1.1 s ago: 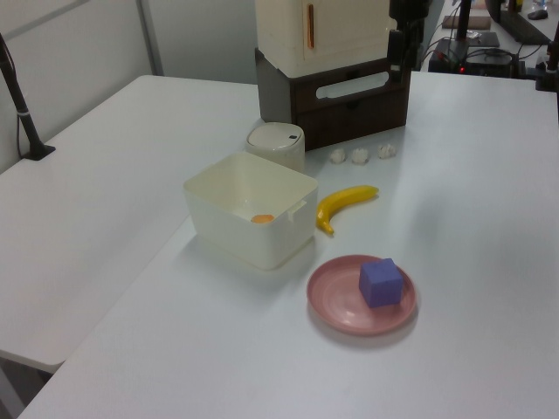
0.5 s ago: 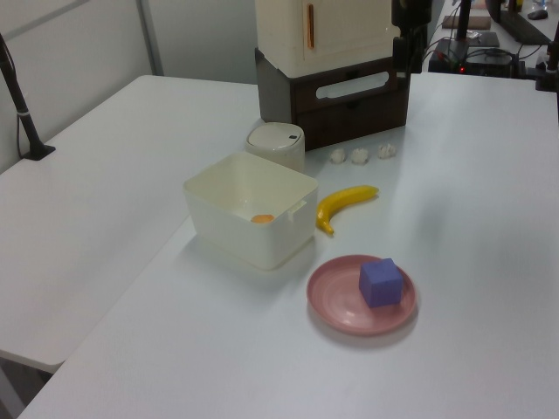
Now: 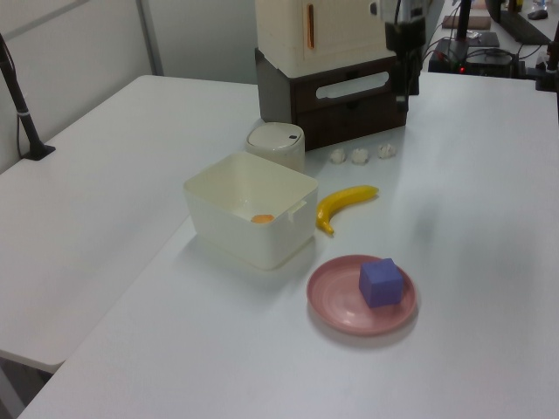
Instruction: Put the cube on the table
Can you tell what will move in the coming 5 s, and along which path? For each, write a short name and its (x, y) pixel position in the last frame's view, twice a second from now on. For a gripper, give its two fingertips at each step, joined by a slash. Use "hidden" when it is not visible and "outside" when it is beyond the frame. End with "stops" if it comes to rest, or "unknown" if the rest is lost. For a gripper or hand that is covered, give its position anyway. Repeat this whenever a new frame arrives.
purple cube: (381, 283) (381, 283) (381, 283) (381, 283) (381, 283) (381, 275) (383, 255) (397, 204) (408, 195) (411, 190) (411, 190)
pink plate: (362, 295) (362, 295) (362, 295) (362, 295) (362, 295) (363, 291) (367, 282) (376, 271) stops
gripper: (414, 98)/(404, 113) (396, 145)/(392, 164) (385, 196)/(389, 219) (378, 230)/(385, 257) (369, 258)/(377, 288) (372, 279)/(378, 300) (371, 251)/(375, 267) (386, 201)/(391, 213) (399, 191)/(402, 203) (408, 150)/(411, 168) (437, 60)/(435, 76)

